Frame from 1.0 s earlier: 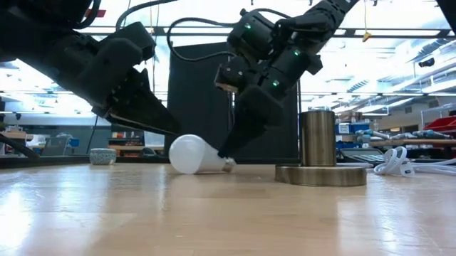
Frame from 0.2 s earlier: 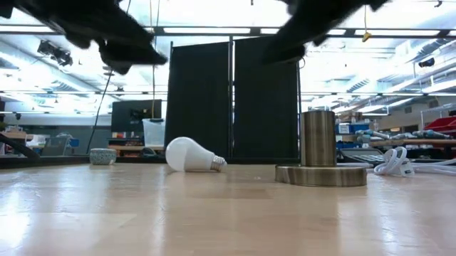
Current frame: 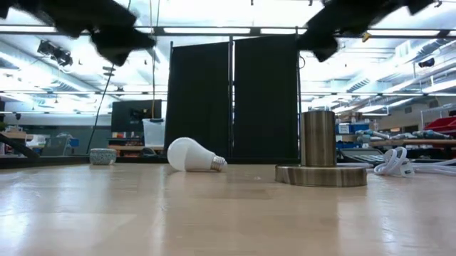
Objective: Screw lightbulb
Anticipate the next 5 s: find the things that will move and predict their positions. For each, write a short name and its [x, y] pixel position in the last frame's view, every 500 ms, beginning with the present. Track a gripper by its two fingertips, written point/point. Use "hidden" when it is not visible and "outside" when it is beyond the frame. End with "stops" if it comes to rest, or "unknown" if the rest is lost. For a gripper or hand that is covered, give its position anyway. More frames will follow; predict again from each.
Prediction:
white lightbulb: [195, 156] [198, 156] [208, 156] [226, 156] [241, 155] [242, 155] [232, 155] [217, 156] [203, 156] [198, 156] [199, 156]
robot's left gripper: [157, 50]/[140, 28] [123, 47]/[109, 32] [93, 48]/[88, 44] [79, 57]/[79, 57] [90, 62]/[89, 62] [89, 56]/[89, 55] [74, 93]/[73, 93] [82, 64]/[82, 64] [95, 56]/[95, 55] [105, 61]/[105, 61] [105, 61]/[105, 60]
robot's right gripper: [303, 30]/[289, 48] outside/[368, 16] [445, 18]/[423, 31] outside outside outside/[454, 52] outside outside [401, 38]/[396, 42] [369, 55]/[367, 58] [369, 55]/[367, 58]

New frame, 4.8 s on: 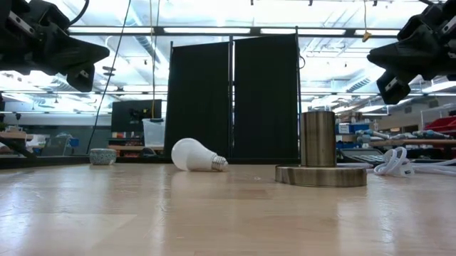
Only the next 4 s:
white lightbulb: [197, 156] [200, 156] [209, 156] [225, 155] [234, 155] [223, 156] [211, 156] [202, 156] [203, 156]

